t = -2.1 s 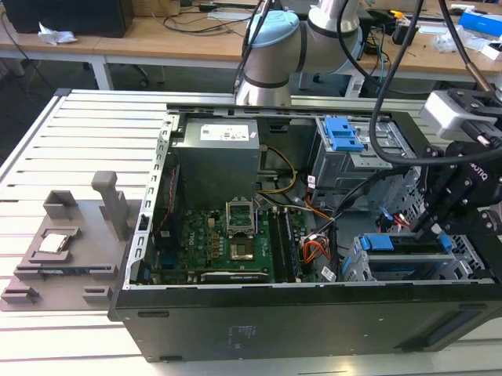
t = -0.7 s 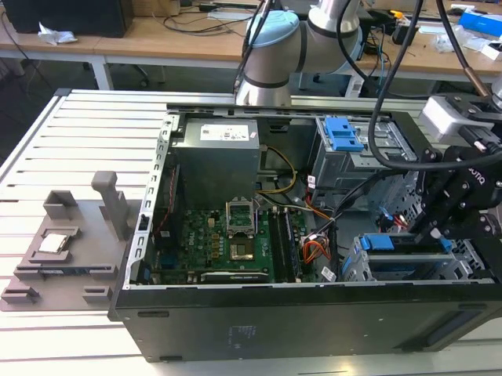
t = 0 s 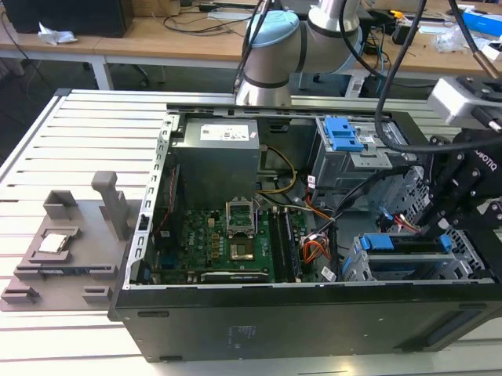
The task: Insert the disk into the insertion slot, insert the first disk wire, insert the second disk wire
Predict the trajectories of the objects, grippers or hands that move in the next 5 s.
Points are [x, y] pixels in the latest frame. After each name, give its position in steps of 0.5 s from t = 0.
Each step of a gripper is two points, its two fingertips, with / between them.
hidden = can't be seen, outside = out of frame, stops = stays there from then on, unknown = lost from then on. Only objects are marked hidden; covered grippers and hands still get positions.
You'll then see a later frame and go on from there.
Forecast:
gripper: [425, 222]/[431, 232] [429, 216]/[435, 226] [430, 215]/[436, 224] [433, 219]/[433, 219] [433, 219]/[433, 219] [432, 219]/[433, 219] [432, 219]/[433, 219] [428, 219]/[428, 219] [422, 219]/[423, 219] [419, 219]/[419, 219] [414, 219]/[415, 219]

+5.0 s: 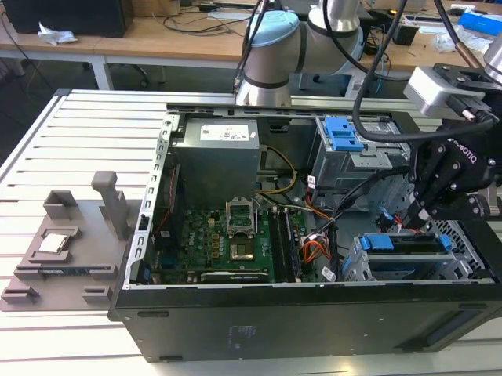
gripper: [414, 219]/[415, 219] [408, 219]/[408, 219] [401, 213]/[401, 214] [397, 210]/[397, 210] [396, 211]/[397, 212] [399, 217]/[399, 217] [400, 219]/[400, 220] [400, 220]/[400, 220] [396, 211]/[396, 211] stops

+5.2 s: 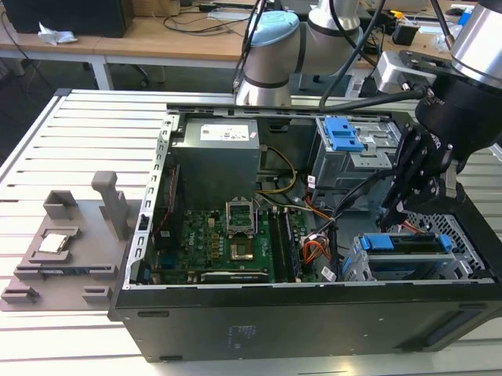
gripper: [394, 206]/[396, 213] [392, 201]/[395, 213] [391, 202]/[394, 214] [390, 207]/[394, 218] [391, 214]/[394, 225] [390, 215]/[394, 226] [392, 219]/[392, 221] [392, 218]/[393, 221] [396, 213]/[397, 216] [397, 214]/[399, 216] [400, 215]/[401, 218]

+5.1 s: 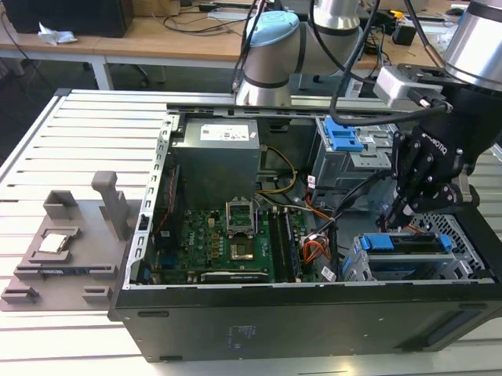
blue SATA data cable: [384, 218] [392, 220] [399, 222] [402, 223] stops
gripper: [400, 216]/[402, 219] [406, 227]/[408, 230] [415, 227]/[417, 230] [415, 228]/[417, 230] [415, 226]/[417, 229] [416, 226]/[418, 229] [415, 227]/[417, 230] [414, 229]/[416, 232] [415, 230]/[416, 232] [417, 222]/[422, 230] [416, 224]/[416, 224]

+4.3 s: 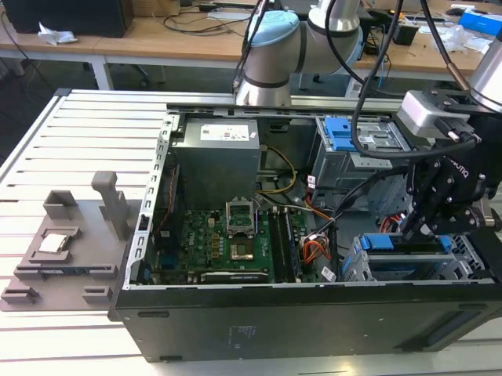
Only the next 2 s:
gripper: [413, 228]/[418, 235] [417, 220]/[422, 228] [413, 227]/[413, 227] [413, 226]/[413, 227] [421, 216]/[421, 216]

